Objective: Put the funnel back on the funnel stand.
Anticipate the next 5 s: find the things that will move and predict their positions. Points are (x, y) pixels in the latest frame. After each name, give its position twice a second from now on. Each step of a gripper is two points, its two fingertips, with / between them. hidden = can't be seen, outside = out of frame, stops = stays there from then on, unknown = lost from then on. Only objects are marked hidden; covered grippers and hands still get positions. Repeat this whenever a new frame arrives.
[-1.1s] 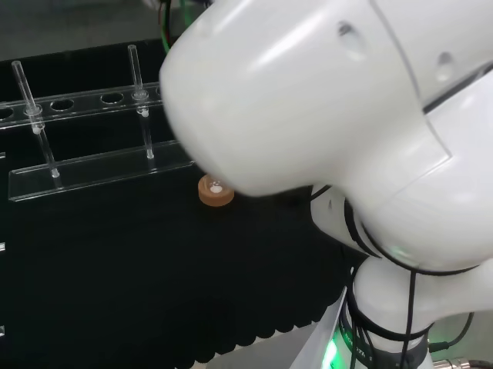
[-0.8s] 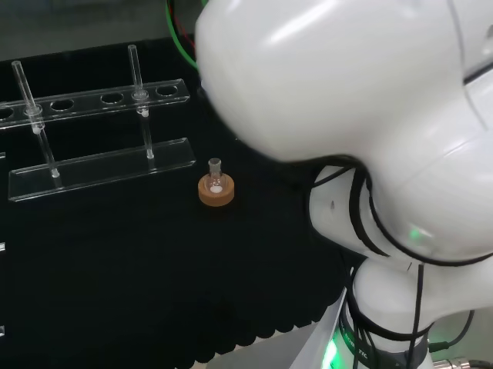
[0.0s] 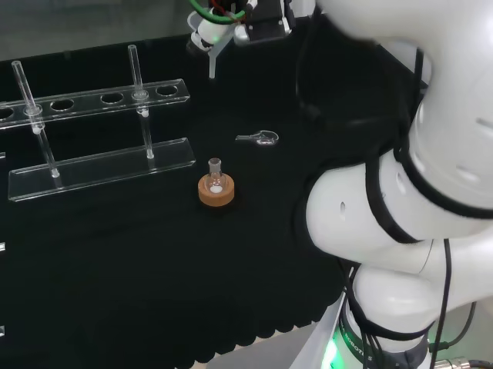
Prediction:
translucent plastic funnel: (210, 35) (207, 18) (196, 25) (182, 29) (179, 32) (169, 43) (170, 45) (170, 52) (171, 61) (170, 71) (170, 79)
robot gripper: (190, 49)/(203, 33) (188, 32)/(200, 17) (176, 40)/(188, 25) (162, 44)/(176, 28) (159, 48)/(173, 32) (150, 59)/(163, 42) (151, 62)/(163, 44) (152, 68)/(164, 51) (153, 77)/(165, 59) (153, 85)/(164, 67) (157, 94)/(163, 54)

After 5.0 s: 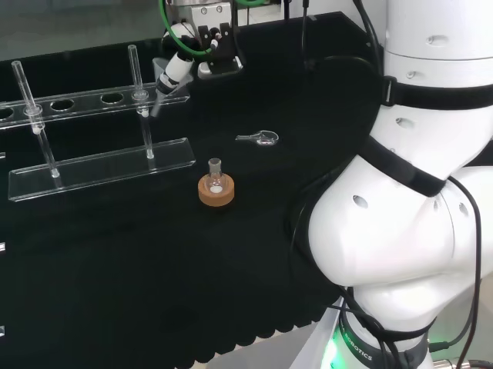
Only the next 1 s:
robot gripper: (157, 94)/(163, 54) (152, 90)/(161, 51) (161, 68)/(171, 28)

